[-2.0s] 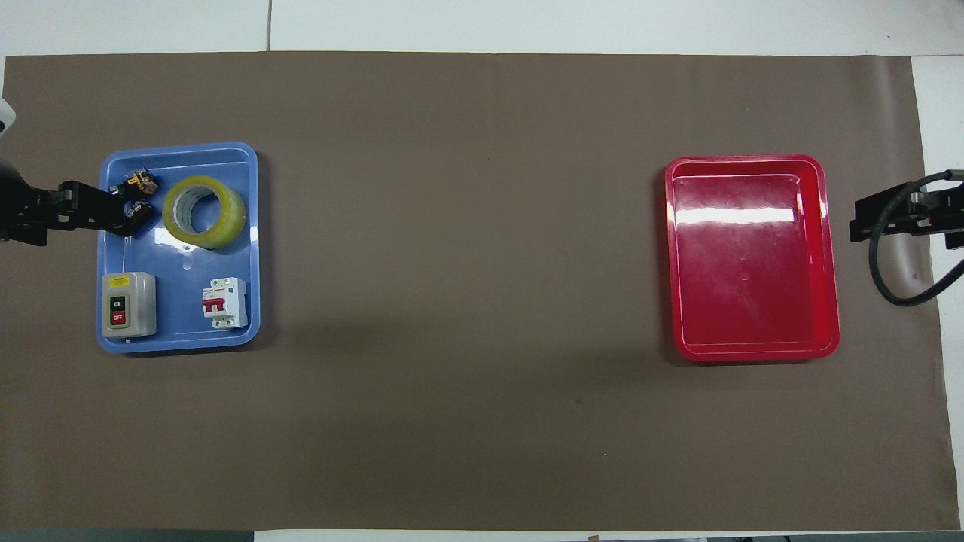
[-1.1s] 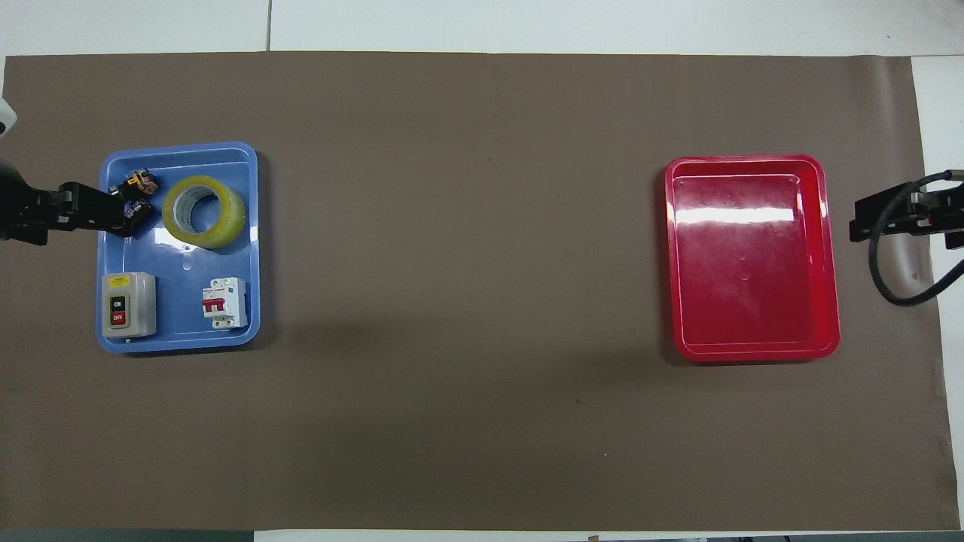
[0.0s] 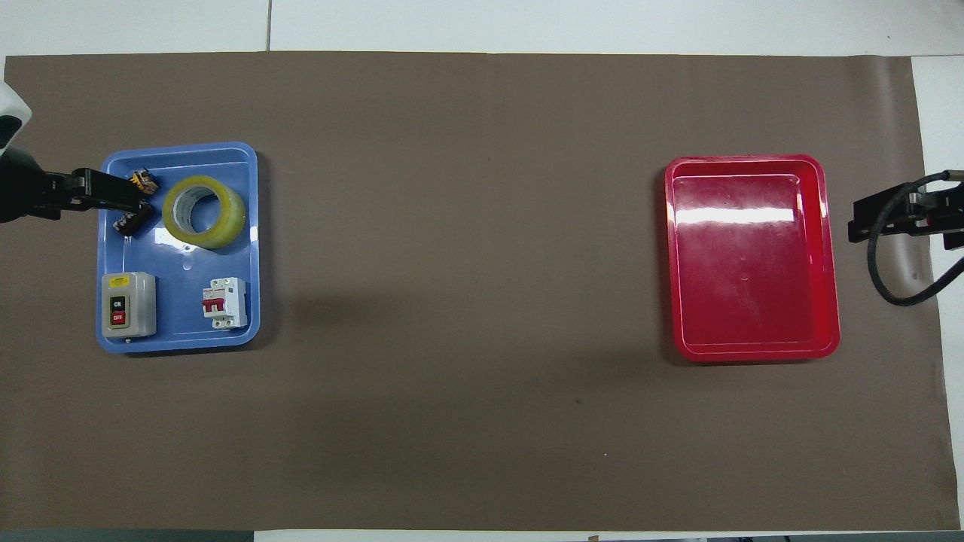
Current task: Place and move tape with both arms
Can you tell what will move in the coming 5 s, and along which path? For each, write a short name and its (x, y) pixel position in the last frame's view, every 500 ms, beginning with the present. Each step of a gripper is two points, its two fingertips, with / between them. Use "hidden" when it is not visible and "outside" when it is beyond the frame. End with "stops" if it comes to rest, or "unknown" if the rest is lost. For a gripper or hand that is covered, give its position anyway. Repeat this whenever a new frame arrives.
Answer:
yellow tape roll: (203, 212) (203, 212) (203, 212) (203, 212) (202, 212) (238, 215) (337, 221) (427, 240) (460, 261) stops
robot's left gripper: (128, 203)/(53, 209) (185, 190)/(125, 195) (173, 201)/(117, 205) (194, 211)/(142, 214) (185, 216)/(165, 217) (166, 205)/(153, 206) (288, 210)/(275, 212) (405, 242)/(393, 245) (442, 263)/(425, 267) (411, 226)/(356, 242) (277, 229)/(210, 238)

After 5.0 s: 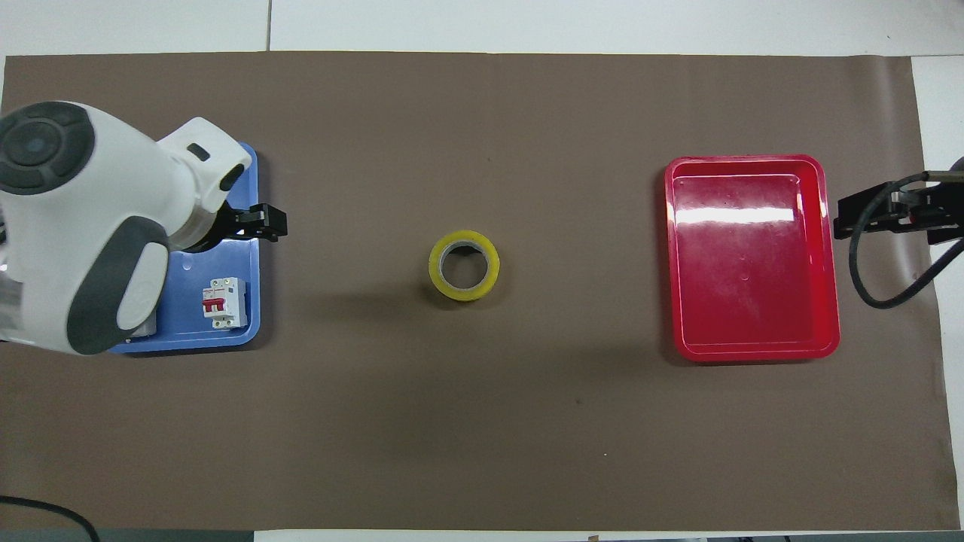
yellow tape roll: (464, 265) (464, 265) (464, 265) (464, 265) (464, 265) (464, 265) (464, 275) (500, 231) (637, 213) (731, 223) (754, 248)
robot's left gripper: (269, 231)/(202, 239) (173, 238)/(97, 246) (132, 217)/(53, 228) (125, 224)/(46, 236) (117, 220)/(36, 231) (96, 222)/(15, 233) (84, 226)/(3, 236) (88, 232)/(7, 240) stops
robot's right gripper: (932, 233)/(842, 228) (742, 220)/(667, 232) (572, 226)/(511, 240) (511, 250)/(458, 267) (519, 262)/(470, 280) (513, 261)/(468, 278) (495, 263)/(484, 268) (542, 221)/(529, 224) (685, 192)/(670, 196) (771, 207)/(759, 213) (782, 233)/(770, 239)

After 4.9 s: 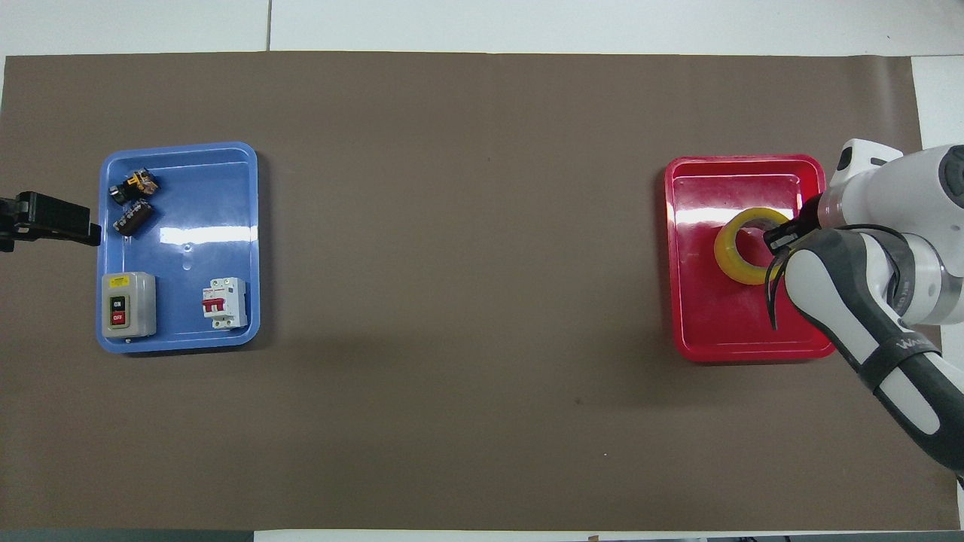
robot's right gripper: (783, 231)/(771, 237) (773, 239)/(761, 246) (791, 229)/(753, 247) (790, 213)/(730, 224) (841, 206)/(766, 211) (943, 232)/(850, 230) outside/(886, 234) (949, 252)/(857, 240) (937, 247)/(844, 243) (941, 239)/(849, 244) (946, 237)/(852, 242)

